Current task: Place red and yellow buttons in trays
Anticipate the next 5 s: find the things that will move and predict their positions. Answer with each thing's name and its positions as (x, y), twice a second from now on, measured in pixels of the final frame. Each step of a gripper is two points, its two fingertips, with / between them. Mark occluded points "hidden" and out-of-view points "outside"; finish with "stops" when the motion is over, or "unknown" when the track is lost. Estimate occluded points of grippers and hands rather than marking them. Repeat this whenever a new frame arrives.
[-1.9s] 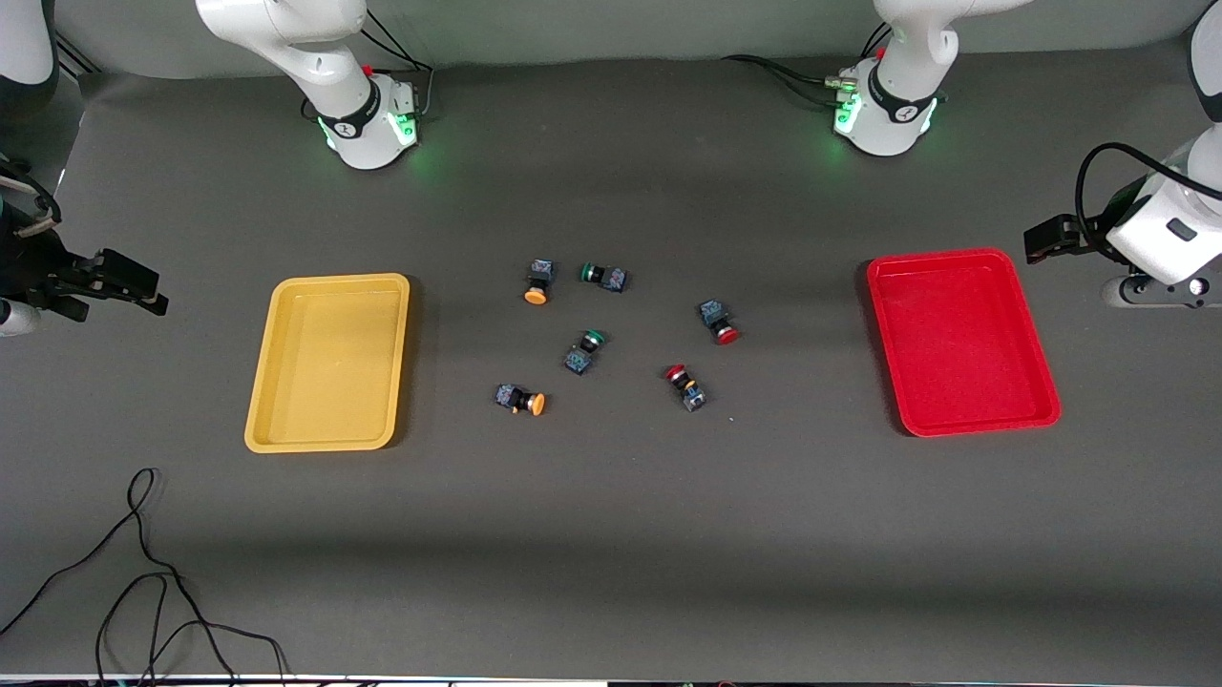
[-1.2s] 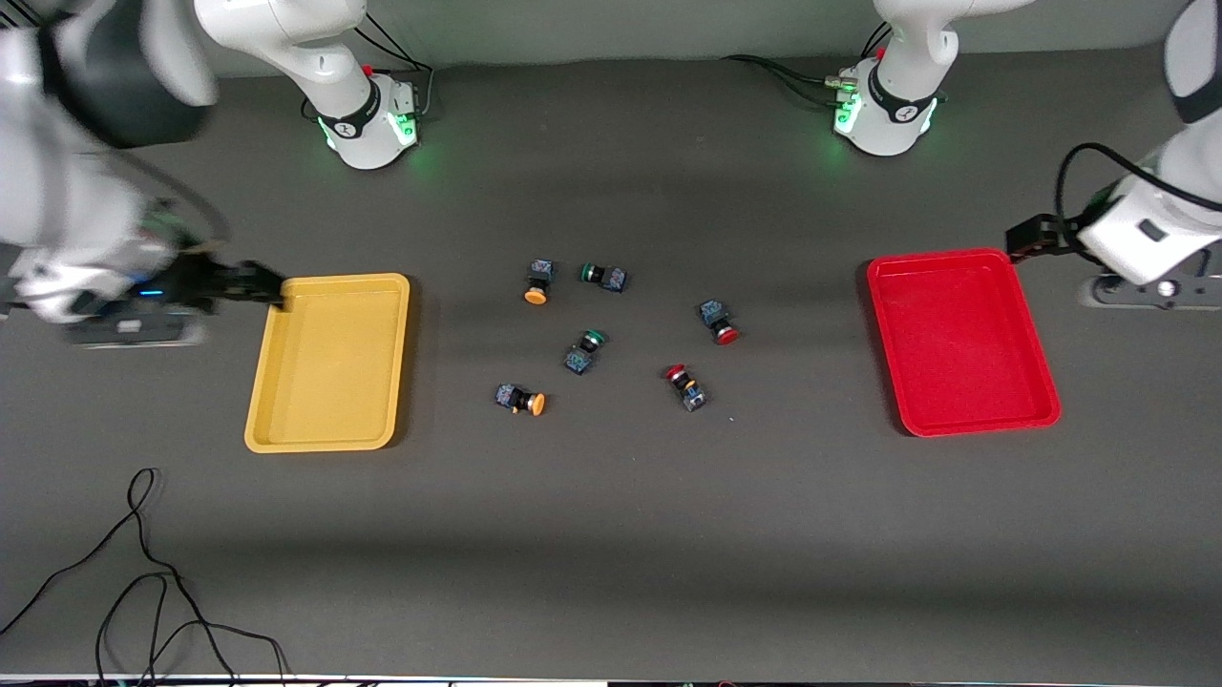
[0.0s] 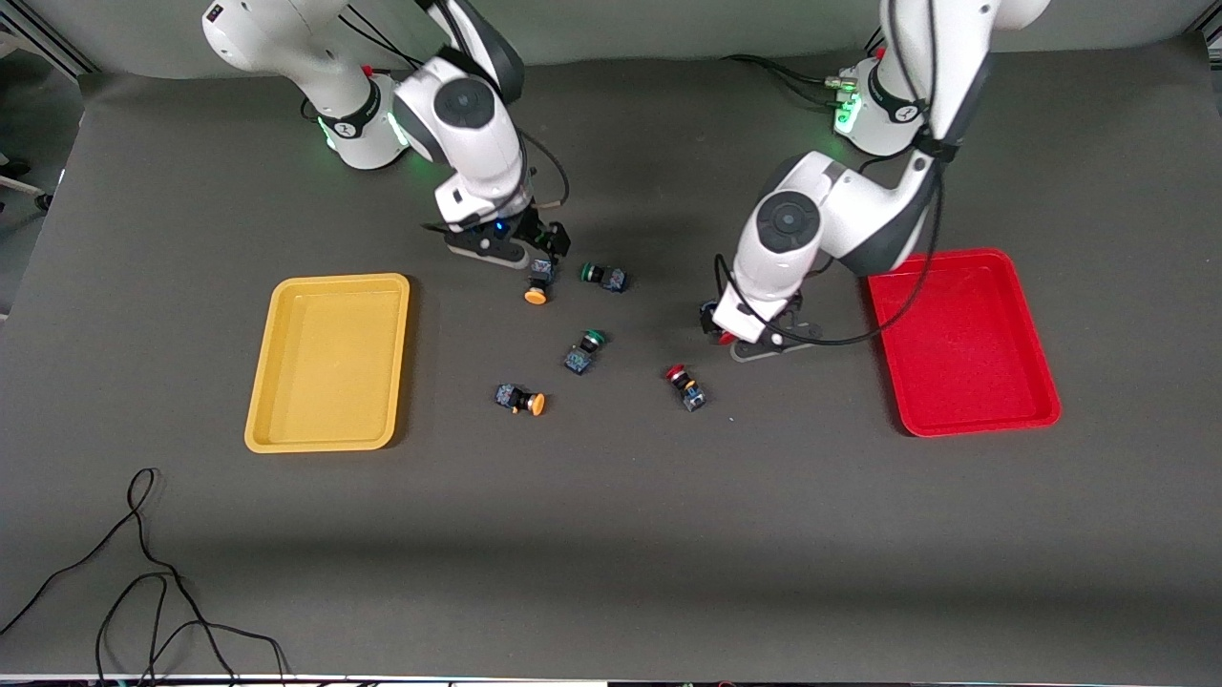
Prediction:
yellow push button: (538, 282) (538, 282) (538, 282) (537, 279) (438, 307) (381, 333) (346, 355) (310, 377) hidden (300, 384) (300, 384)
red push button: (718, 321) hidden hidden hidden (886, 284) (889, 286) (894, 289) (898, 291) hidden (909, 292) (909, 292)
robot's left gripper: (720, 332)/(770, 319) (697, 322)/(742, 309) (706, 327)/(727, 320) (769, 336)/(793, 329) (880, 306)/(906, 301) (913, 278)/(938, 274) (906, 276)/(932, 272) (903, 294)/(958, 285) (755, 356)/(811, 337) (701, 386)/(752, 368) (661, 391)/(706, 374)
robot's right gripper: (505, 248)/(553, 260) (513, 273)/(556, 284) (528, 279)/(553, 285) (530, 276)/(550, 281) (440, 295)/(464, 296) (277, 353)/(301, 350) (285, 375)/(306, 373) (275, 392)/(320, 386) (295, 397)/(348, 381) (432, 394)/(479, 361) (482, 436)/(514, 393)

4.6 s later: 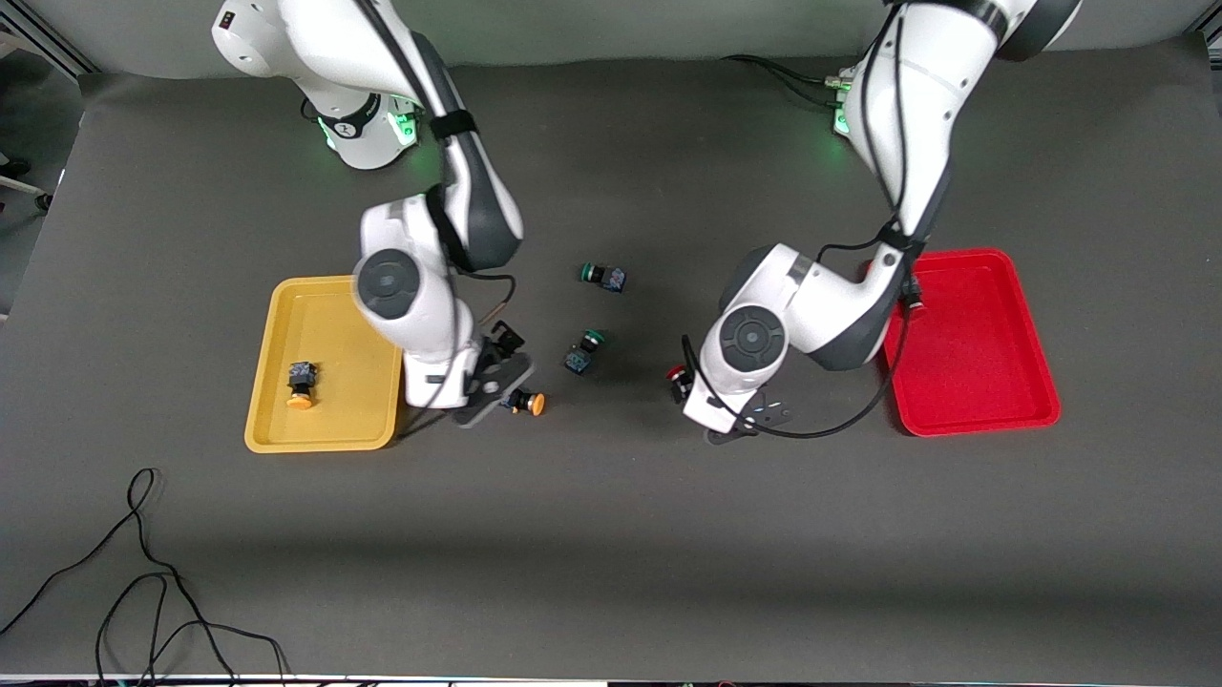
yellow push button: (519, 399) (519, 399) (519, 399) (520, 400) (521, 400) (504, 399) (473, 397) (443, 395) (414, 391) (384, 386) (355, 382)
red push button: (685, 385) hidden hidden hidden (951, 322) (953, 323) stops
robot's left gripper: (692, 393)/(742, 376) (663, 393)/(701, 378) (676, 396)/(692, 390) (785, 392)/(803, 385) (935, 328)/(954, 324) (950, 317)/(967, 316) (952, 318)/(970, 317) (977, 320)/(1032, 315) (1013, 298)/(1079, 289) (1025, 256)/(1098, 248) (1036, 252)/(1112, 244)
robot's right gripper: (464, 400)/(507, 362) (488, 440)/(518, 398) (495, 436)/(524, 396) (495, 430)/(526, 391) (494, 427)/(524, 388) (500, 421)/(515, 403) (503, 411)/(518, 393) (427, 391)/(448, 376) (304, 384)/(327, 378) (334, 379)/(362, 376) (298, 379)/(348, 376)

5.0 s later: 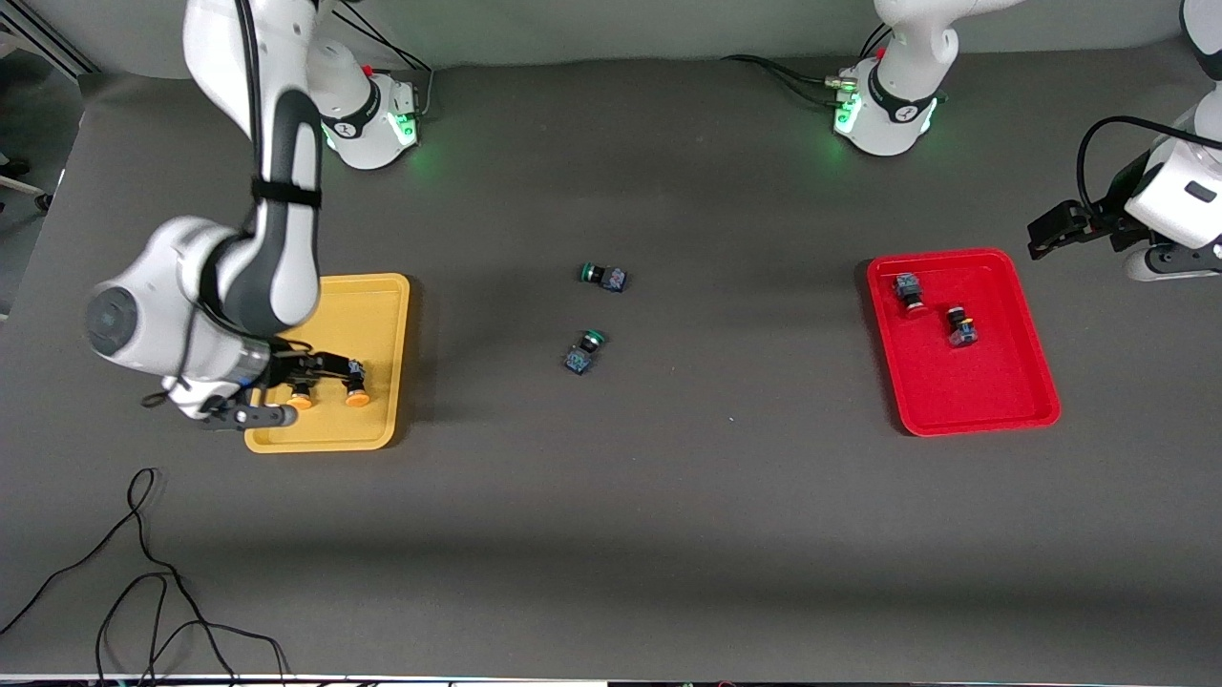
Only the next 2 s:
robot's right gripper: (295, 378)/(346, 374) (240, 364)/(301, 358) (223, 346)/(290, 345) (194, 332)/(259, 331) (154, 313)/(218, 311)

